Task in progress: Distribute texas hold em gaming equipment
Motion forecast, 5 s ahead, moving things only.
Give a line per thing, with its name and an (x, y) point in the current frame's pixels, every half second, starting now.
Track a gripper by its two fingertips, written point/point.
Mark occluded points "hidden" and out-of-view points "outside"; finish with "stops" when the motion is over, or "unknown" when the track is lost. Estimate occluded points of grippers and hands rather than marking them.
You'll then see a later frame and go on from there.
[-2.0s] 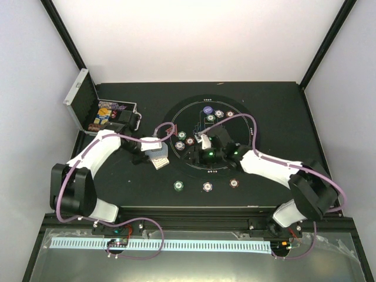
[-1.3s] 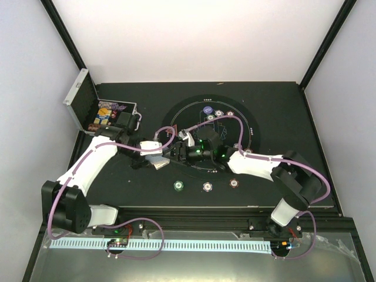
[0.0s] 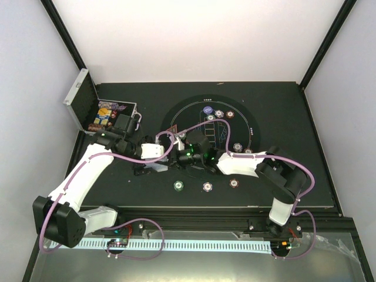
right gripper: (160, 158)/(162, 163) (160, 159)/(162, 166) (159, 159)/(162, 166) (158, 159)/(161, 165) (159, 160)/(160, 164) (155, 162)/(156, 165) (159, 160)/(160, 163) (163, 160)/(163, 162) (166, 160)/(166, 162) (169, 160)/(170, 162) (172, 160)/(173, 162)

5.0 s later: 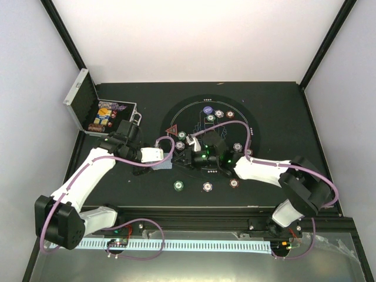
blue-backed playing card: (162, 162) (170, 140) (176, 123) (172, 126) stops
blue-backed playing card: hidden hidden (153, 160) (153, 159) (153, 160) (153, 162) (153, 163) (153, 164) (155, 163) (160, 162) (169, 156)
right gripper: (173, 160)/(173, 162) (179, 139)/(180, 141) (183, 121)/(184, 123) (178, 119)/(180, 122) (183, 123)/(187, 132) (168, 160)/(173, 167) (158, 164)/(162, 170) (157, 162)/(159, 168) (157, 162)/(158, 165) (163, 159)/(164, 162) (170, 153)/(171, 155)

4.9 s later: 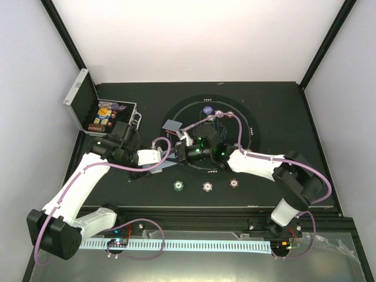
blue-backed playing card: (166, 160) (190, 128) (205, 104) (206, 108) stops
right gripper: (167, 157)/(168, 159) (189, 125)/(190, 127) (205, 103)/(205, 104) (205, 99)/(210, 105) (212, 103)/(217, 110) (181, 149)/(184, 155) (162, 161)/(166, 167) (156, 162)/(159, 168) (159, 161)/(162, 167) (161, 160)/(164, 166) (158, 162)/(160, 166)

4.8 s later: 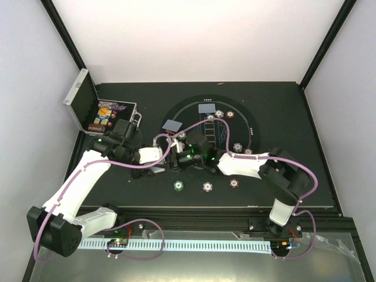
blue-backed playing card: (155, 163) (155, 163) (157, 164) (159, 165) (171, 160) (195, 152) (214, 152) (221, 147) (223, 148) hidden hidden
blue-backed playing card: hidden hidden hidden hidden hidden (170, 180) (165, 199) stops
right gripper: (159, 161)/(161, 167) (156, 163)/(157, 166) (161, 162)/(162, 165) (166, 162)/(166, 164) (178, 158)/(179, 160) (203, 151)/(203, 153) (219, 151)/(220, 152) (225, 145)/(226, 147) (218, 138)/(222, 144) (192, 150)/(198, 155) (178, 158)/(185, 161)

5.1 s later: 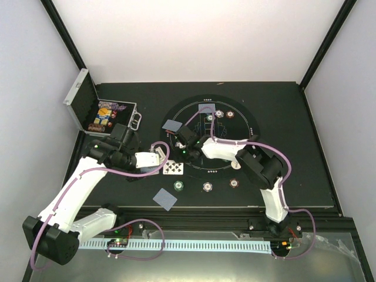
clubs playing card: (173, 167) (172, 183) stops
blue-backed playing card: (150, 165) (150, 165) (150, 165) (151, 164) (151, 164) (153, 164) (157, 163) (161, 161) (169, 156) (171, 142) (171, 126)
right gripper: (176, 159)/(182, 163) (175, 176)/(181, 176) (167, 168)/(172, 171) (162, 166)/(166, 170) (157, 164)/(160, 169) (156, 163)/(158, 166) (161, 161)/(162, 163) (164, 159)/(165, 161) (170, 153)/(171, 155) (172, 139)/(172, 141) (171, 122)/(172, 124)

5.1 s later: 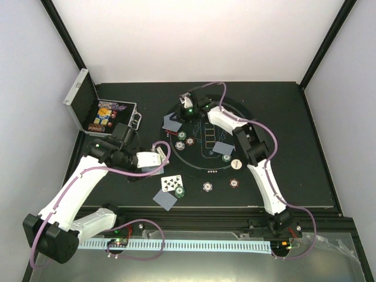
blue-backed playing card: (153, 166) (153, 166) (153, 166) (154, 166) (154, 166) (154, 166) (155, 165) (157, 164) (160, 163) (166, 159) (192, 131)
right gripper: (171, 118)/(172, 119) (179, 114)/(183, 120) (182, 126)/(185, 134) (168, 156)/(172, 163) (160, 161)/(163, 167) (156, 163)/(158, 168) (158, 163)/(159, 166) (162, 161)/(163, 163) (166, 160)/(167, 161) (173, 154)/(174, 156) (198, 128)/(199, 130)

